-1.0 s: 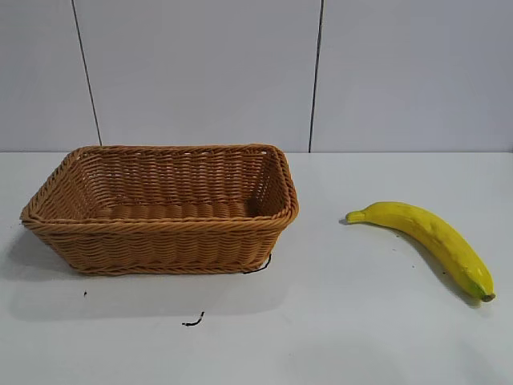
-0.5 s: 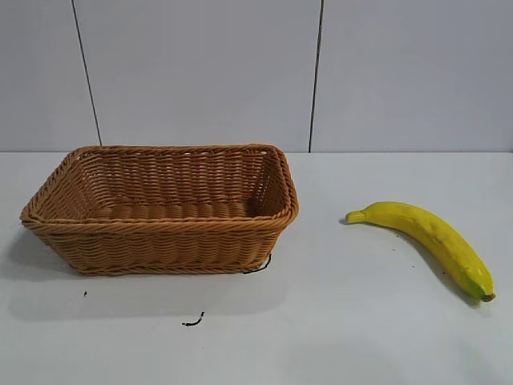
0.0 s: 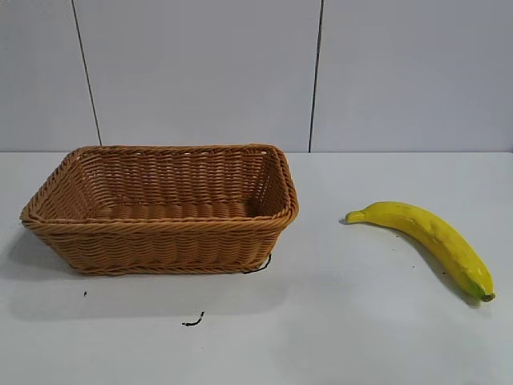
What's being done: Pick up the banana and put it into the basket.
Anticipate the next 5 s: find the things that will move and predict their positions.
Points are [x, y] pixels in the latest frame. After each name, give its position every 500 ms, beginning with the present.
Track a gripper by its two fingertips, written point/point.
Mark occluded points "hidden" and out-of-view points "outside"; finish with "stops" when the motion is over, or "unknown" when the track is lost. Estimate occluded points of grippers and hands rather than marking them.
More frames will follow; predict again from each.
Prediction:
yellow banana: [431, 238] [431, 238] [431, 238] [431, 238] [431, 238] [431, 238] [432, 236] [434, 227] [429, 126] [358, 67] [233, 83]
black robot gripper: outside outside [479, 111]/[511, 112] [429, 166]/[502, 166] [414, 205]/[483, 194] [409, 223]/[476, 208] [411, 242]/[466, 226] [428, 243]/[462, 227] [423, 143]/[461, 125] [353, 87]/[388, 68] [234, 105]/[262, 84]

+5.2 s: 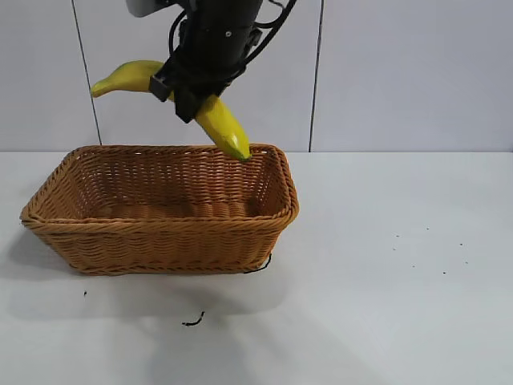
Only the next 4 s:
yellow banana: [182, 99] [170, 150] [164, 189] [167, 202] [168, 208] stops
black robot gripper: [185, 122]/[210, 101] [176, 167]/[197, 148] [168, 180]/[199, 151] [223, 132]/[274, 111] [308, 106]/[370, 94] [402, 98]/[469, 95] outside outside outside

